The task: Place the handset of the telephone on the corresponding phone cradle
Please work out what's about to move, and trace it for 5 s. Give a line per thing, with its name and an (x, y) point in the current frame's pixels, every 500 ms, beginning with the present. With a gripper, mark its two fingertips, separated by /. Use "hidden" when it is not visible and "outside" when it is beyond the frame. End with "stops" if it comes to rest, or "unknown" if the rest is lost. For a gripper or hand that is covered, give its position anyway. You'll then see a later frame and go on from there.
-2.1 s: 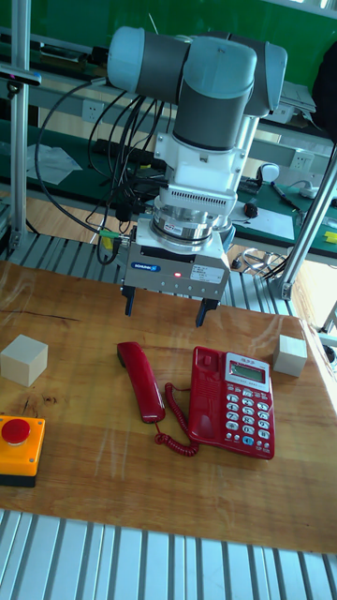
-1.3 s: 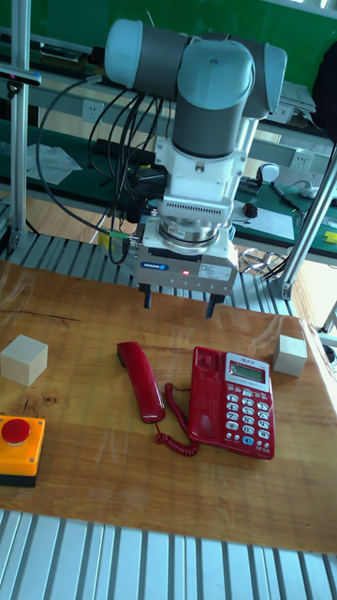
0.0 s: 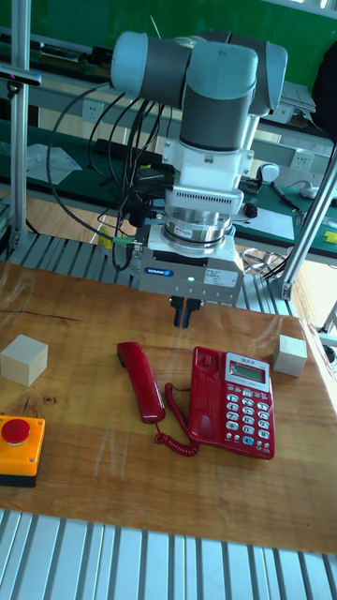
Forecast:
two-finger robot gripper: (177, 326)/(185, 328) (179, 333)/(187, 335) (174, 338)/(186, 340) (160, 340)/(176, 341) (148, 341)/(159, 341) (138, 340)/(148, 340) (129, 338)/(146, 337) (120, 335)/(144, 334) (124, 337)/(150, 336) (132, 340)/(157, 338) (133, 341)/(157, 340)

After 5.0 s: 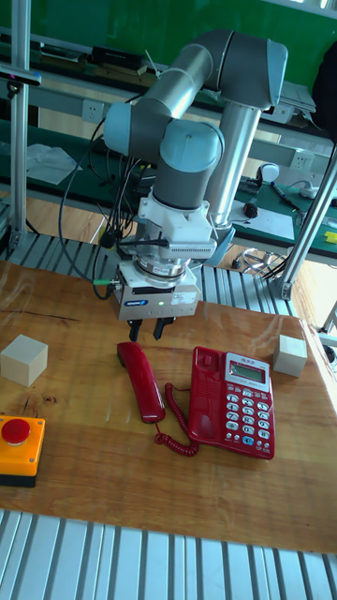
two-finger robot gripper: (133, 341)/(157, 340) (132, 342)/(156, 341) (130, 343)/(155, 343) (134, 352)/(159, 351) (138, 361)/(164, 359) (134, 366)/(162, 362) (128, 371)/(159, 364) (123, 375)/(155, 366) (120, 379)/(153, 372) (117, 377)/(151, 371) (119, 376)/(151, 371)

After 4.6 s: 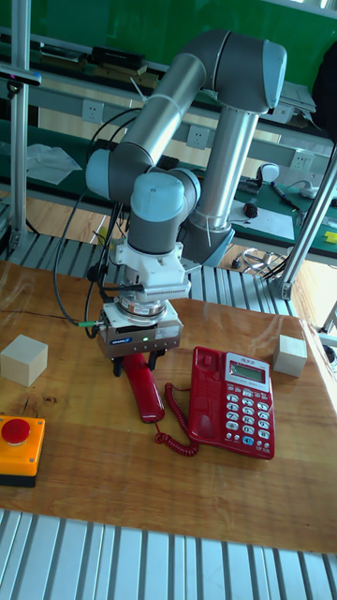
red telephone handset: (140, 382) (140, 382) (140, 382) (140, 381) (138, 377) (141, 373) (147, 369) (153, 365) (158, 364) (164, 368) (172, 375)
two-finger robot gripper: (117, 376)/(151, 371) (119, 376)/(151, 371) (121, 375)/(150, 371) (123, 374)/(150, 370) (122, 370)/(149, 368) (125, 366)/(153, 364) (131, 361)/(159, 359) (136, 356)/(166, 355) (142, 354)/(172, 354) (148, 357)/(179, 358) (156, 362)/(188, 365)

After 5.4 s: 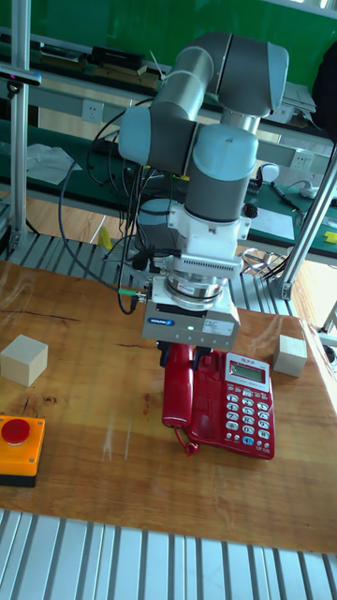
red telephone handset: (179, 380) (186, 382) (199, 383) (207, 383) (208, 384) (210, 386) (211, 386) stops
two-finger robot gripper: (163, 366)/(195, 371) (171, 370)/(203, 375) (184, 370)/(216, 376) (192, 370)/(224, 376) (195, 372)/(226, 377) (197, 373)/(228, 378) stops

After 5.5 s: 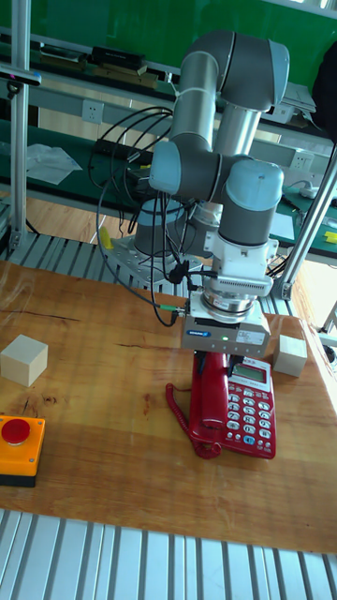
red telephone handset: (214, 386) (207, 386) (206, 386) (210, 386) (211, 385) (210, 383) (210, 382) (211, 382) (211, 381) (211, 381) (214, 382)
two-finger robot gripper: (200, 374)/(230, 377) (192, 375)/(223, 378) (192, 375)/(222, 379) (197, 374)/(226, 379) (198, 372)/(227, 378) (197, 371)/(226, 376) (198, 370)/(227, 375) (199, 370)/(228, 375) stops

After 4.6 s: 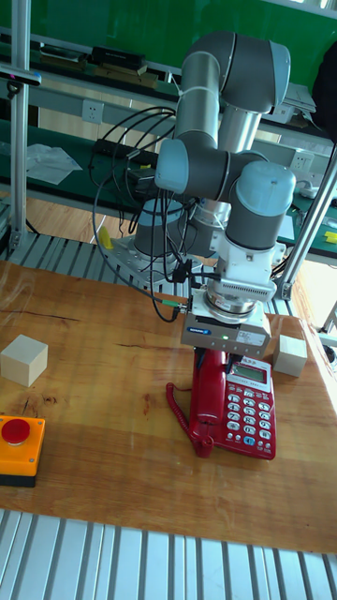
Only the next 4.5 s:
red telephone handset: (211, 381) (215, 382) (216, 382) (215, 382) (214, 381) (212, 380) (212, 381) (212, 383) (209, 387) (206, 391)
two-finger robot gripper: (199, 369)/(228, 374) (201, 370)/(231, 373) (202, 371)/(232, 373) (201, 370)/(231, 373) (200, 368)/(230, 373) (199, 367)/(229, 372) (199, 367)/(230, 373) (199, 368)/(232, 374) (195, 363)/(229, 369) (191, 359)/(225, 364)

